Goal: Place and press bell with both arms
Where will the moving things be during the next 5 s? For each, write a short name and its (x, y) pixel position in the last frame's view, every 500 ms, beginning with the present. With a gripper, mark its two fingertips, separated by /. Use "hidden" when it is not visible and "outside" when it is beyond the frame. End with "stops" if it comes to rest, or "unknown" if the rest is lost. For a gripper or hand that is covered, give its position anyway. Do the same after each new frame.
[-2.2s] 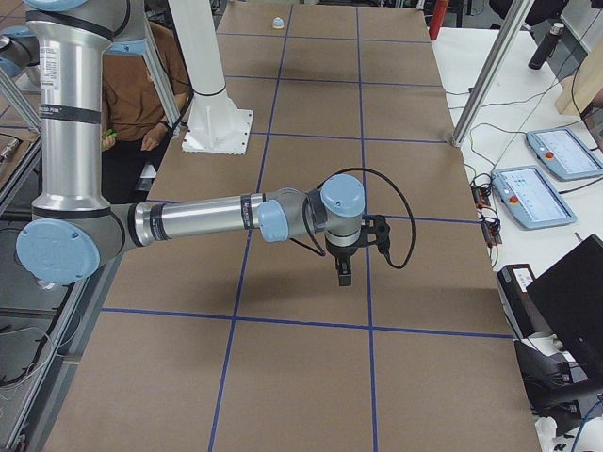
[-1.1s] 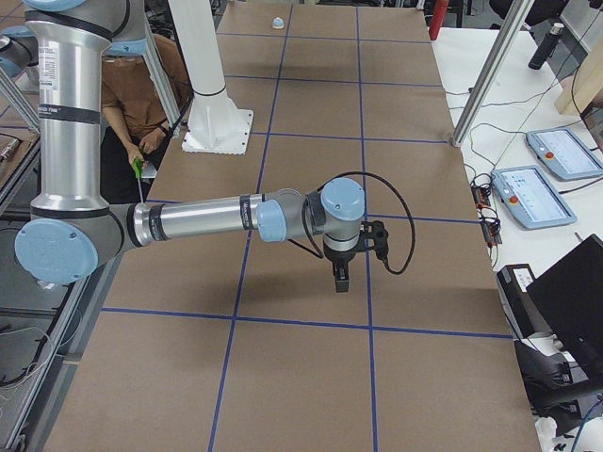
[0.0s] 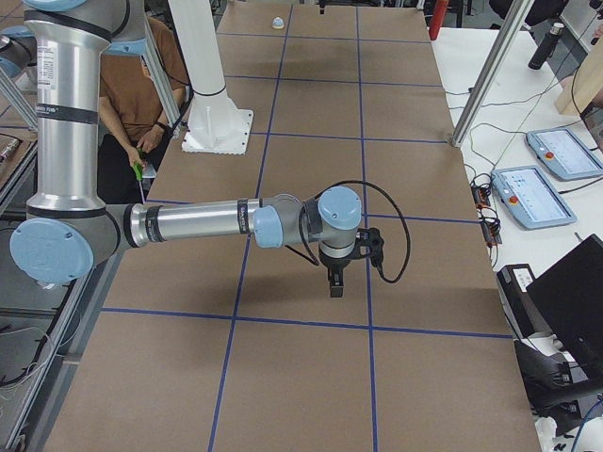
small blue and white bell: (278, 23) (278, 23) (278, 23) (278, 23) (278, 23) (278, 23) (278, 23) (278, 23) (279, 23) (286, 22) (293, 22)
robot's left gripper: (321, 10)/(319, 18) (311, 20)/(310, 27) (296, 21)/(296, 29) (284, 22)/(282, 29) (279, 23)/(276, 30) (278, 24)/(274, 31) (276, 24)/(273, 31) (277, 24)/(274, 32) (277, 25)/(274, 32) (278, 27)/(275, 33) (283, 25)/(281, 31)

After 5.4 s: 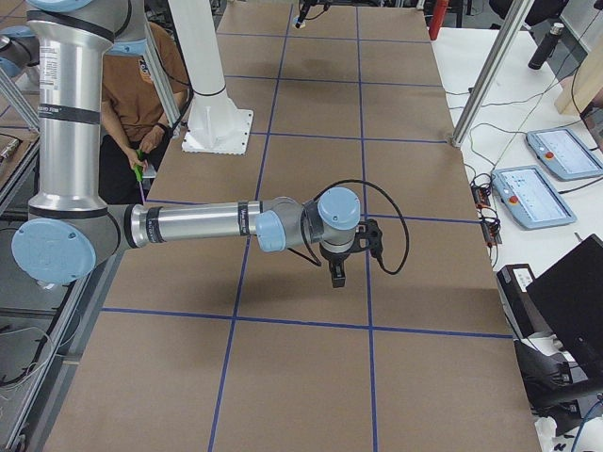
small blue and white bell: (299, 22) (320, 36) (332, 79) (339, 114) (334, 123) (329, 132) stops
robot's left gripper: (296, 26)/(294, 32) (321, 42)/(319, 48) (334, 81)/(334, 89) (337, 119)/(338, 129) (330, 129)/(331, 139) (327, 132)/(328, 142) stops
robot's right gripper: (331, 250)/(336, 280) (334, 248)/(341, 277) (341, 242)/(347, 270) stops

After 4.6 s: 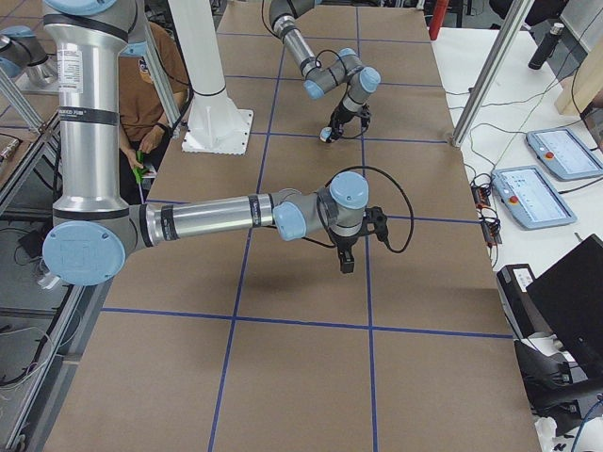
robot's left gripper: (326, 133)/(326, 144) (326, 132)/(326, 144) (334, 123)/(335, 135) (341, 102)/(343, 113) (336, 73)/(337, 81) (334, 54)/(334, 61) (334, 46)/(333, 53) stops
robot's right gripper: (338, 241)/(344, 269) (338, 240)/(345, 267) (350, 212)/(354, 237) (350, 167)/(352, 188) (334, 134)/(332, 152) (326, 128)/(323, 136) (326, 126)/(326, 126) (326, 129)/(326, 129) (325, 132)/(325, 132) (327, 130)/(327, 130) (338, 145)/(338, 145)

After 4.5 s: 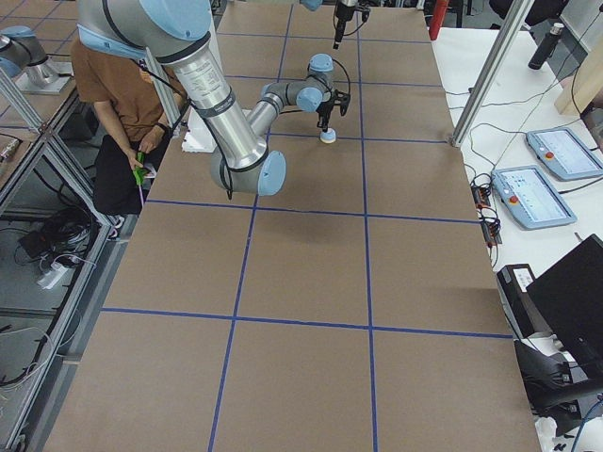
robot's left gripper: (333, 44)/(332, 52) (333, 43)/(332, 51) (339, 30)/(336, 37) (345, 6)/(341, 13) outside outside outside stops
robot's right gripper: (326, 130)/(326, 130) (337, 143)/(337, 143) (343, 191)/(343, 191) (342, 240)/(342, 243) (343, 257)/(345, 281) (339, 263)/(342, 296) (330, 272)/(333, 305) stops

